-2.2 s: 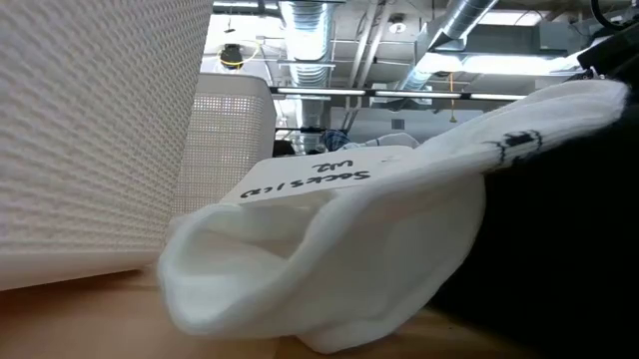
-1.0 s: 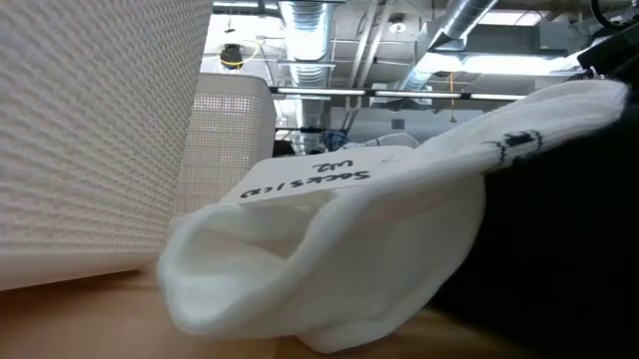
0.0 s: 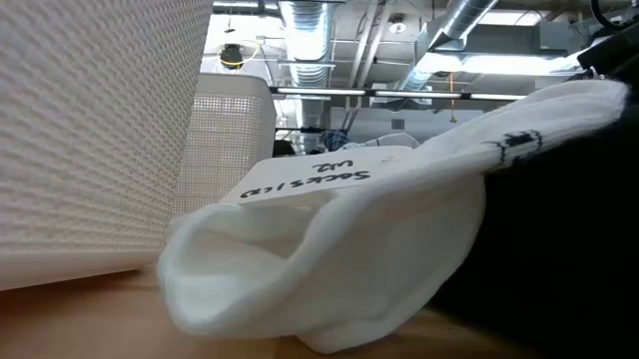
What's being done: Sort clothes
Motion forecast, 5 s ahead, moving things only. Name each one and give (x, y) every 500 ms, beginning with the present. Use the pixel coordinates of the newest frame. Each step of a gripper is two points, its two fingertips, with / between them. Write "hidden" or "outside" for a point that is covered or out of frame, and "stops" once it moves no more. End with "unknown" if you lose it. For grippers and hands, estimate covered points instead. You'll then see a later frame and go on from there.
white woven plastic basket: (94, 135) (94, 135) (94, 135) (94, 135) (94, 135) (92, 129) (89, 122) (94, 129) (97, 134) stops

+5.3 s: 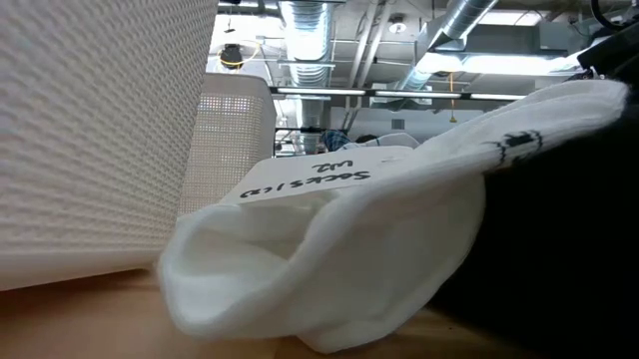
white sock: hidden hidden hidden hidden hidden hidden hidden hidden (228, 197) (252, 138) (255, 81)
left gripper: outside (220, 77)/(255, 65) (203, 126)/(248, 117) (200, 128)/(247, 125) (207, 145)/(253, 142) (208, 181)/(254, 182) (199, 214)/(244, 217) (207, 218)/(231, 221) (228, 188)/(237, 191) (262, 89)/(273, 87) outside

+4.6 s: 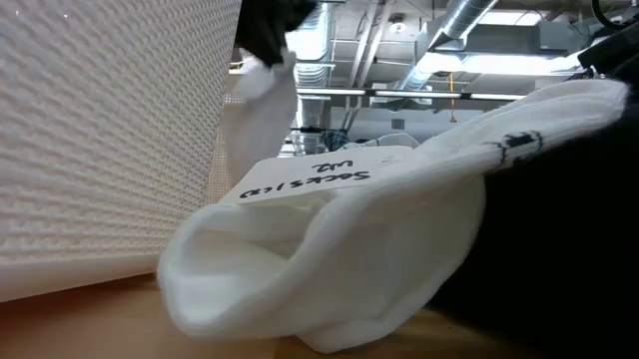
white sock: (259, 124) (255, 70) hidden hidden hidden hidden hidden hidden hidden hidden hidden

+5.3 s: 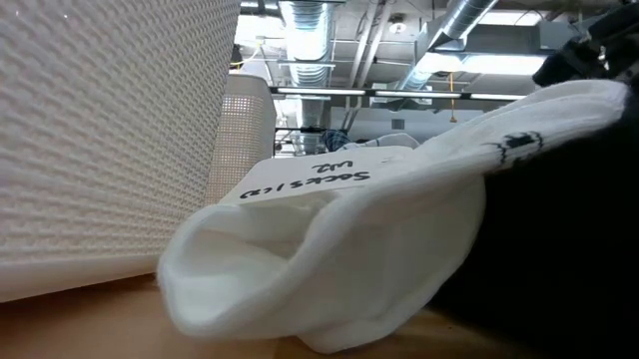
dark dotted garment: hidden hidden hidden hidden hidden hidden hidden (461, 160) (469, 90) (461, 55) (449, 32)
right gripper: (509, 122)/(517, 114) (491, 95)/(500, 84) (466, 108)/(485, 100) (443, 131)/(477, 128) (439, 169)/(487, 171) (435, 191)/(478, 193) (447, 181)/(477, 183) (474, 155)/(487, 155) (499, 50)/(509, 50) outside outside

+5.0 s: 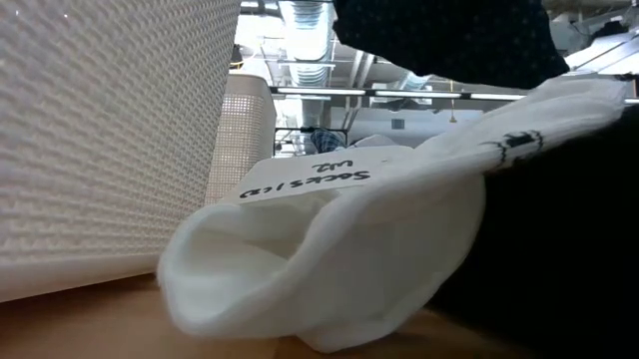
dark dotted garment: (449, 32) (429, 24) (423, 10) (419, 7) hidden hidden hidden (273, 22) (246, 51) (240, 64) (234, 75)

